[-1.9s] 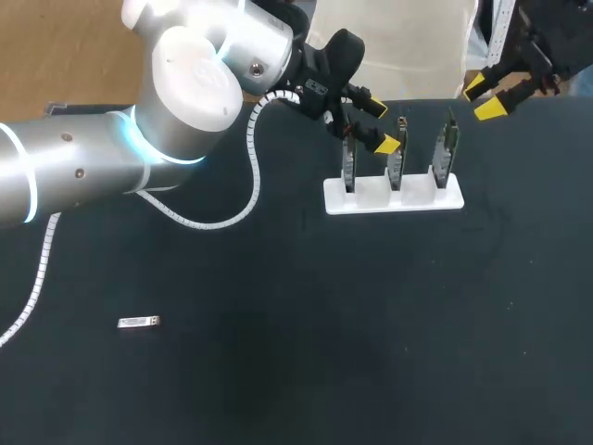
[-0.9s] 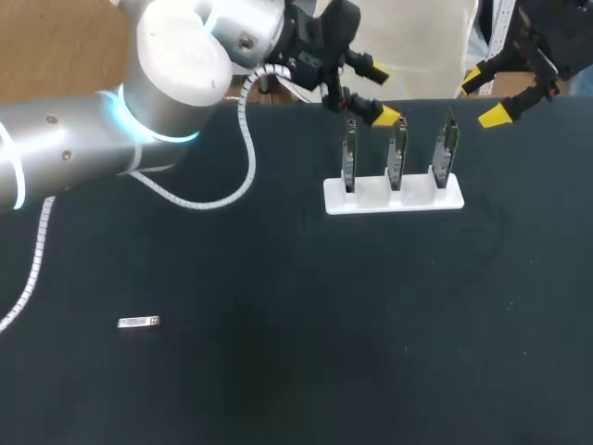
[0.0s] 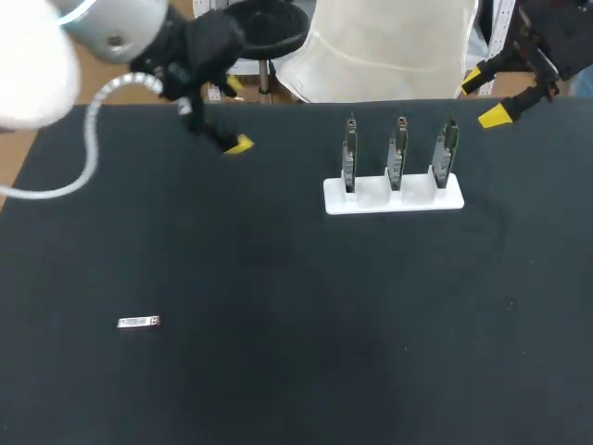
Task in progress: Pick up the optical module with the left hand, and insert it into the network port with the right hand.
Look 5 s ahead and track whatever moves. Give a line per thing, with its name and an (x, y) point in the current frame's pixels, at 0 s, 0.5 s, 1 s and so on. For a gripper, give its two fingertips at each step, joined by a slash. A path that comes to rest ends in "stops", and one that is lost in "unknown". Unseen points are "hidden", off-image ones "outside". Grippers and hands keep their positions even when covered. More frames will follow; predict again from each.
robot's left gripper: (238, 95)/(247, 143) (160, 171)/(163, 226) (138, 236)/(140, 292) (127, 277)/(125, 334) (126, 298)/(128, 352) (125, 302)/(126, 356) (128, 303)/(129, 355) (130, 307)/(130, 358) (130, 308)/(129, 359) (130, 310)/(128, 360) (129, 328)/(129, 342)

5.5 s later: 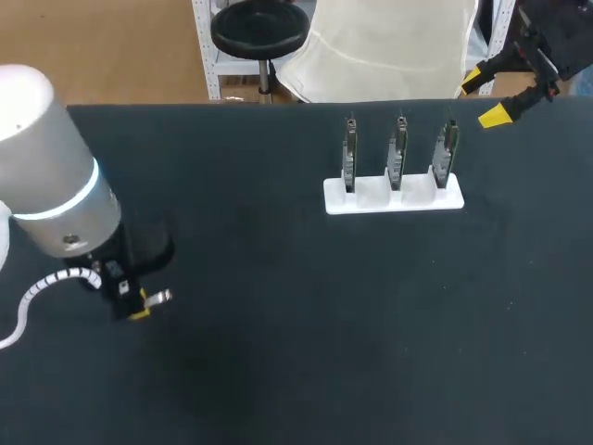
small silver optical module: (153, 300) (209, 202) (265, 104) (323, 46) (382, 46) (441, 46) (450, 57) (459, 69) (459, 77) (459, 83) (459, 84)
robot's left gripper: (140, 307)/(141, 314) (166, 198)/(170, 204) (241, 82)/(244, 88) (330, 45)/(332, 52) (394, 44)/(397, 50) (438, 56)/(440, 62) (449, 68)/(451, 73) (457, 79)/(459, 83) (457, 89)/(460, 94) (457, 94)/(459, 99) (457, 95)/(460, 99)

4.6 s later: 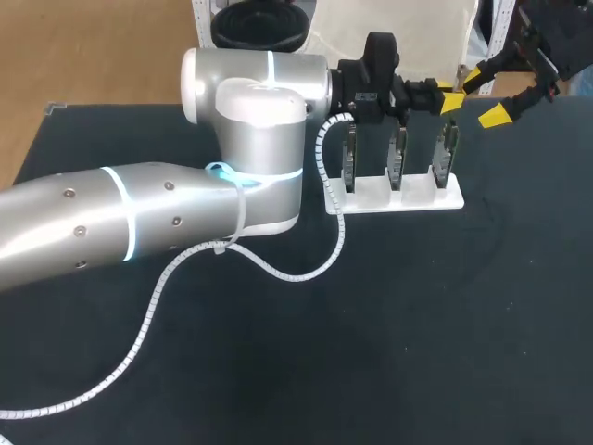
robot's right gripper: (480, 121)/(463, 91) (480, 121)/(463, 91) (480, 121)/(463, 91) (480, 121)/(463, 91) (480, 121)/(463, 91) (480, 105)/(465, 72) (480, 94)/(463, 60) (470, 93)/(452, 59) (468, 92)/(449, 58) (466, 91)/(448, 57) (461, 85)/(450, 64)

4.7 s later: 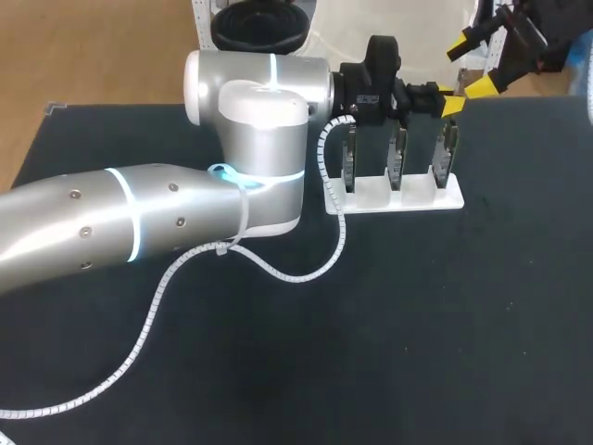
robot's left gripper: (458, 98)/(460, 102) (457, 98)/(460, 102) (456, 97)/(459, 102) (454, 91)/(464, 109) (447, 79)/(464, 111) (433, 80)/(449, 111) (426, 94)/(443, 124) (423, 104)/(439, 133) (429, 108)/(442, 138) stops
robot's right gripper: (466, 92)/(448, 58) (458, 80)/(452, 69) stops

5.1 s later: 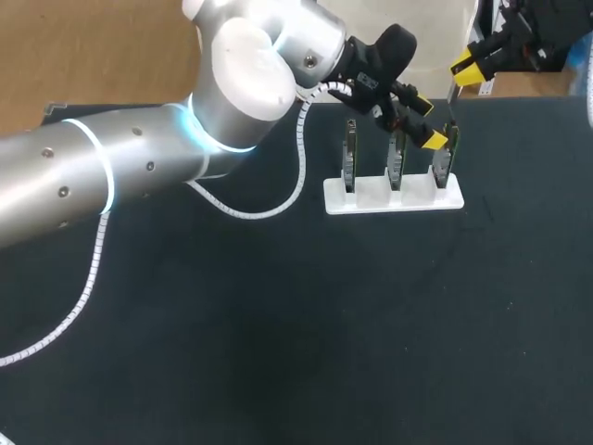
small silver optical module: (456, 87) (456, 88) (455, 92) (455, 96) (456, 100) stops
robot's right gripper: (454, 79)/(451, 73) (455, 80)/(452, 74) (454, 83)/(451, 77) (455, 88)/(453, 82) (457, 94)/(454, 89) stops

